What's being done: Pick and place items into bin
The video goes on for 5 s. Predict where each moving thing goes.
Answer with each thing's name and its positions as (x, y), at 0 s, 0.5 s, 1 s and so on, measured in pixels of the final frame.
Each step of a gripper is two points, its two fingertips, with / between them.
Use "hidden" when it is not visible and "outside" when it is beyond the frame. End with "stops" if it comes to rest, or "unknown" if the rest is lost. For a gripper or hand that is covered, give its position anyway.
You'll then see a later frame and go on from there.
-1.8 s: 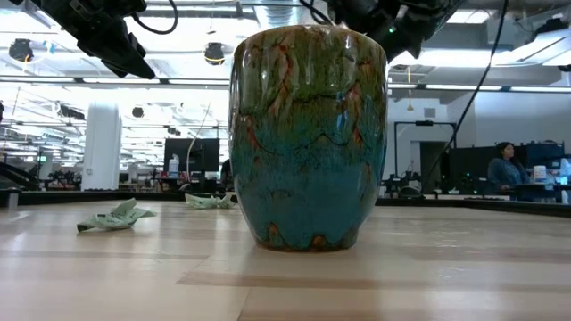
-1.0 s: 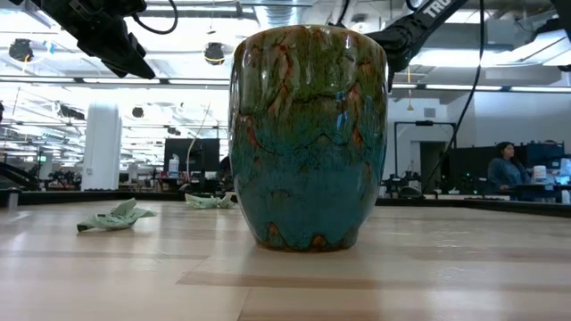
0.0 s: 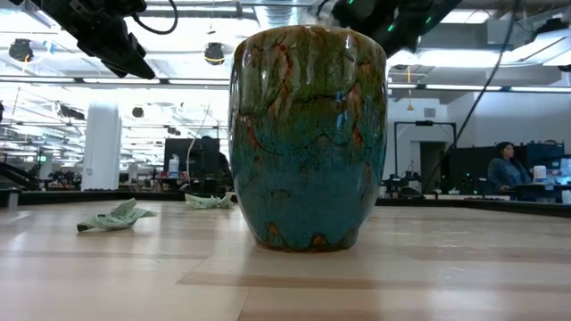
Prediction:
robot's left gripper: (153, 77)/(153, 77) (153, 77)/(153, 77) (152, 77)/(152, 77) (153, 77)/(153, 77) (153, 77)/(153, 77) (153, 77)/(153, 77) (154, 78)/(154, 78) (159, 66)/(159, 66) outside (201, 33)/(201, 33) (211, 138)/(211, 137)
robot's right gripper: (303, 114)/(303, 114) (372, 54)/(372, 54) (416, 26)/(416, 26) (429, 38)/(429, 38) (431, 56)/(431, 56) stops

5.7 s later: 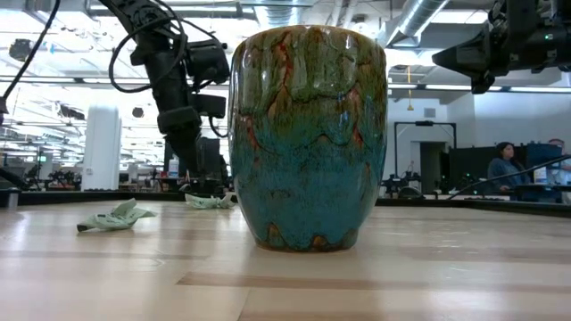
robot's left gripper: (194, 172)/(193, 173) (193, 173)/(193, 175) (181, 205)/(180, 210) (200, 197)/(199, 203) (198, 200)/(197, 205) (198, 203)/(198, 203) (213, 169)/(213, 169) (265, 119)/(265, 119) (271, 148)/(271, 148) (268, 151)/(269, 149) (235, 127)/(238, 123)

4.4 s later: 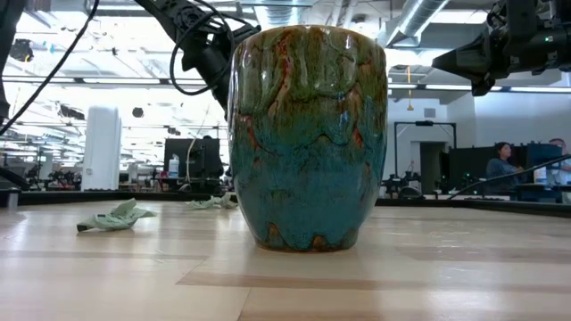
crumpled green paper: (205, 202) (205, 202) (205, 202) (205, 202) (205, 200) (205, 200) (206, 202) (211, 191) hidden hidden hidden
robot's left gripper: (268, 151)/(269, 149) (246, 129)/(249, 126) (195, 164)/(198, 161) (187, 191)/(191, 187) (189, 194)/(193, 192) (188, 210)/(192, 211) (194, 208)/(196, 209) (201, 203)/(201, 203) (250, 110)/(250, 110) (262, 122)/(262, 122) (265, 151)/(266, 151)

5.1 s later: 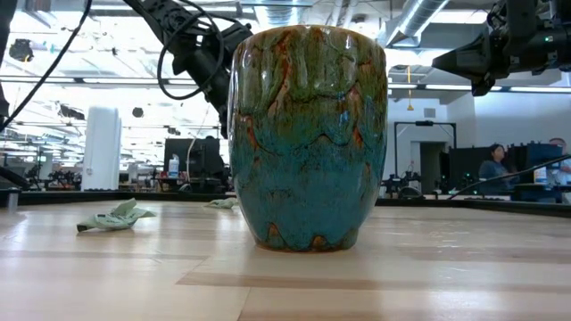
robot's left gripper: (266, 151)/(266, 150) (257, 138)/(260, 135) (210, 160)/(212, 160) (204, 179)/(205, 180) (205, 201)/(206, 203) (207, 201)/(208, 203) (204, 203)/(204, 203) (209, 202)/(208, 203) (199, 204)/(199, 207) (220, 196)/(216, 200) (216, 197)/(214, 199)

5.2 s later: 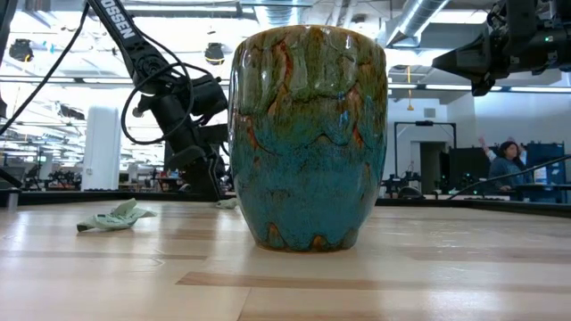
robot's left gripper: (216, 197)/(214, 199) (212, 208)/(211, 211) (218, 205)/(218, 205) (217, 200)/(217, 200) (221, 151)/(221, 151) (245, 121)/(245, 121) (249, 118)/(249, 118) (243, 114)/(243, 114) (261, 136)/(261, 136) (269, 147)/(269, 146) (250, 144)/(251, 139)

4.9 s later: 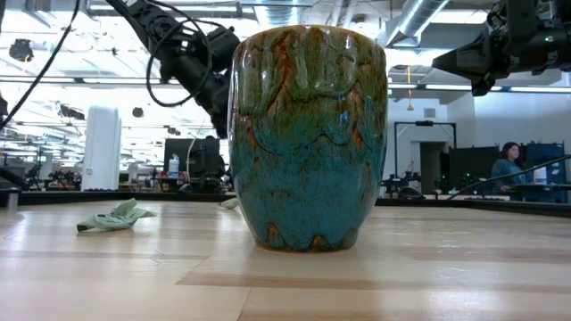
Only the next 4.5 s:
robot's left gripper: (258, 148)/(260, 144) (219, 159)/(217, 156) (227, 191)/(223, 194) (225, 198)/(221, 202) (227, 209)/(222, 213) (229, 209)/(229, 209) (225, 194)/(225, 194) (252, 90)/(252, 90) (266, 96)/(266, 96) (270, 147)/(270, 147)

